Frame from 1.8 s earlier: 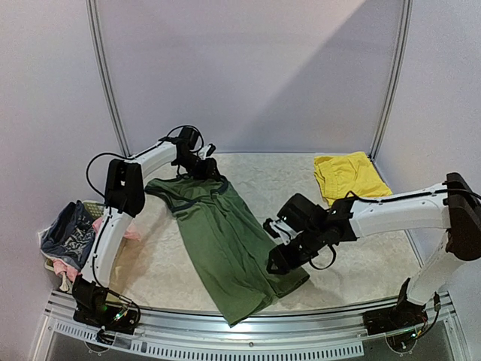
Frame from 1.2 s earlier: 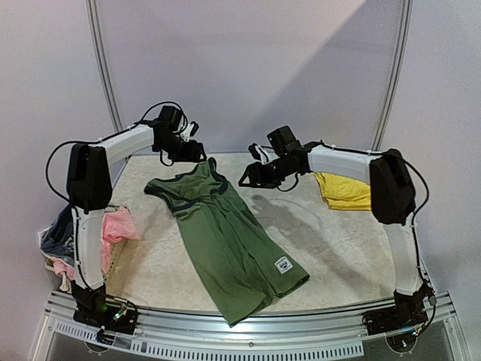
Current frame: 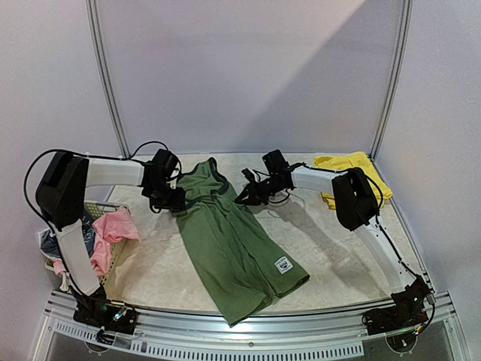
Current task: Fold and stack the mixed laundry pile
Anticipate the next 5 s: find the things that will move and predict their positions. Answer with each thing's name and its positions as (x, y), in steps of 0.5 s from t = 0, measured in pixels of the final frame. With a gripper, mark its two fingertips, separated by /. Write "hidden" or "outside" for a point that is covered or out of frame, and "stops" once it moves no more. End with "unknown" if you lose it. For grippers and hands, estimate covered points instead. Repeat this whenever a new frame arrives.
green tank top: (229, 241) (246, 237) (262, 230) stops
robot's left gripper: (170, 206)/(184, 207) (187, 187)/(199, 188) (185, 170)/(197, 169) (194, 173)/(200, 172) (219, 144)/(220, 144) (216, 147)/(233, 147) (192, 147)/(211, 148) (188, 210)/(209, 215) (198, 257)/(216, 266) (211, 287)/(227, 298) (217, 289)/(230, 297)
robot's right gripper: (236, 203)/(237, 203) (272, 195)/(272, 195) (281, 190)/(286, 195) (284, 194)/(294, 199) (291, 207)/(301, 210) (290, 209)/(301, 212) (289, 210)/(303, 213) (296, 247)/(317, 247) (303, 273)/(328, 272) (307, 290)/(327, 289) (308, 285)/(322, 285)

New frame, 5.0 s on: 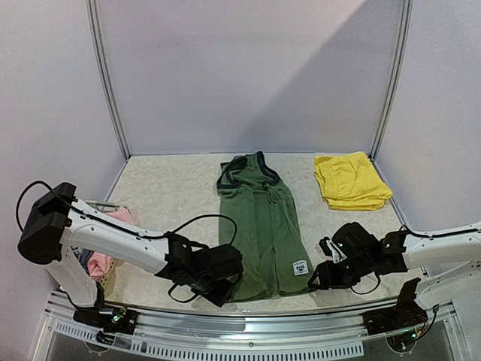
green tank top: (262, 232) (262, 233) (260, 235) (258, 231) (256, 213) (256, 207) stops
robot's left gripper: (217, 289)/(230, 297) (228, 291)/(228, 291) (231, 297)/(231, 297) (228, 274)/(228, 274) (222, 222)/(222, 222) (213, 197)/(213, 197) (213, 197)/(213, 197) (213, 200)/(213, 200) (198, 186)/(218, 192) (194, 198)/(204, 201) (210, 216)/(217, 218)
robot's right gripper: (308, 285)/(322, 285) (307, 284)/(310, 284) (309, 287)/(310, 287) (305, 264)/(306, 264) (294, 218)/(295, 218) (289, 193)/(289, 193) (280, 191)/(280, 191) (278, 194)/(278, 194) (272, 184)/(288, 187) (245, 195)/(256, 194) (221, 225)/(227, 224)

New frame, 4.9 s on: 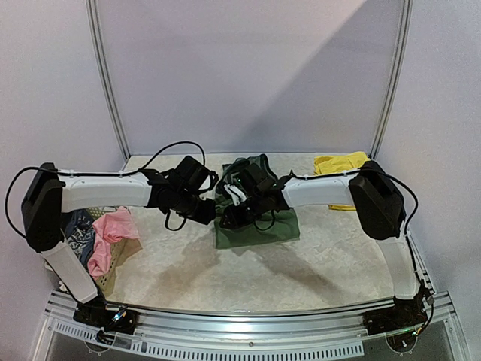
robot's left gripper: (208, 214)/(215, 216) (219, 224)/(225, 225) (221, 231)/(226, 233) (222, 231)/(227, 232) (222, 231)/(226, 232) (209, 231)/(223, 235) (209, 241)/(222, 245) (210, 246)/(221, 249) (213, 245)/(223, 247) (221, 246)/(221, 246) (221, 247)/(221, 247)
robot's right gripper: (221, 225)/(227, 223) (224, 219)/(230, 217) (226, 215)/(233, 214) (231, 205)/(240, 206) (237, 176)/(246, 179) (257, 181)/(275, 184) (285, 230)/(302, 231) (288, 233)/(299, 235) (290, 236)/(296, 237) (293, 238)/(294, 238) (295, 233)/(296, 233)

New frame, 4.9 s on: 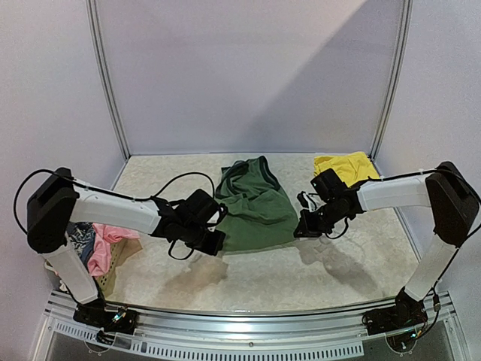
green tank top: (254, 209) (258, 214) (267, 213) stops
robot's left gripper: (222, 248)/(222, 248) (219, 244)/(219, 244) (222, 222)/(222, 222) (222, 206)/(222, 206) (223, 190)/(223, 190) (226, 190)/(226, 190) (225, 188)/(225, 188) (214, 174)/(229, 175) (238, 175)/(245, 176) (259, 208)/(263, 210) (247, 229)/(250, 230)
robot's right gripper: (295, 235)/(296, 236) (304, 227)/(305, 227) (315, 199)/(316, 199) (311, 187)/(312, 187) (303, 176)/(304, 176) (302, 181)/(303, 181) (297, 183)/(298, 183) (292, 173)/(308, 175) (289, 173)/(295, 174) (286, 204)/(287, 204) (291, 219)/(293, 219)

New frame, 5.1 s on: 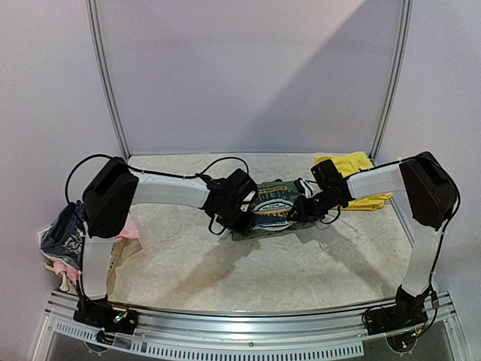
robot's left gripper: (243, 227)/(247, 229) (234, 225)/(237, 227) (228, 226)/(231, 228) (215, 200)/(220, 203) (233, 182)/(238, 183) (237, 192)/(242, 193) (230, 192)/(236, 193) (250, 183)/(265, 195) (276, 204)/(283, 224) (285, 216)/(287, 235) (296, 227)/(295, 243)
robot's right gripper: (289, 218)/(295, 219) (297, 220)/(303, 221) (296, 227)/(302, 228) (283, 192)/(291, 194) (273, 185)/(279, 187) (279, 195)/(285, 198) (283, 192)/(292, 195) (296, 191)/(311, 196) (308, 197)/(330, 205) (317, 194)/(339, 203) (325, 201)/(347, 211)

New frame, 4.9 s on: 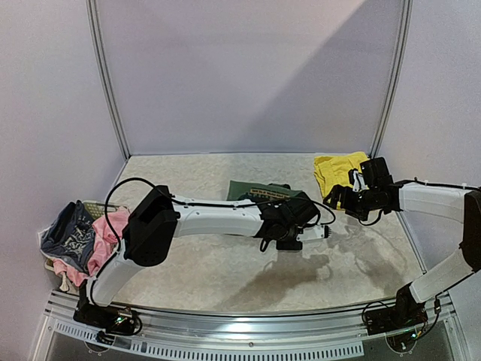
green tank top: (263, 211) (263, 211) (263, 211) (264, 212) (265, 213) (265, 213) (266, 213) (267, 213) (275, 207) (297, 192) (319, 172)
robot's left gripper: (296, 225)/(295, 242) (297, 228)/(296, 237) (295, 231)/(295, 231) (293, 224)/(293, 225) (293, 220)/(294, 220) (295, 216)/(295, 217) (296, 217)/(296, 217) (285, 213)/(299, 240) (251, 207)/(272, 230) (234, 217)/(256, 237) (234, 218)/(256, 238)
robot's right gripper: (324, 201)/(346, 211) (327, 205)/(349, 215) (319, 208)/(338, 220) (307, 208)/(322, 223) (297, 197)/(308, 216) (288, 196)/(298, 214) (287, 207)/(290, 212) (285, 205)/(285, 206) (294, 197)/(295, 198) (312, 172)/(313, 172) (330, 150)/(332, 150)

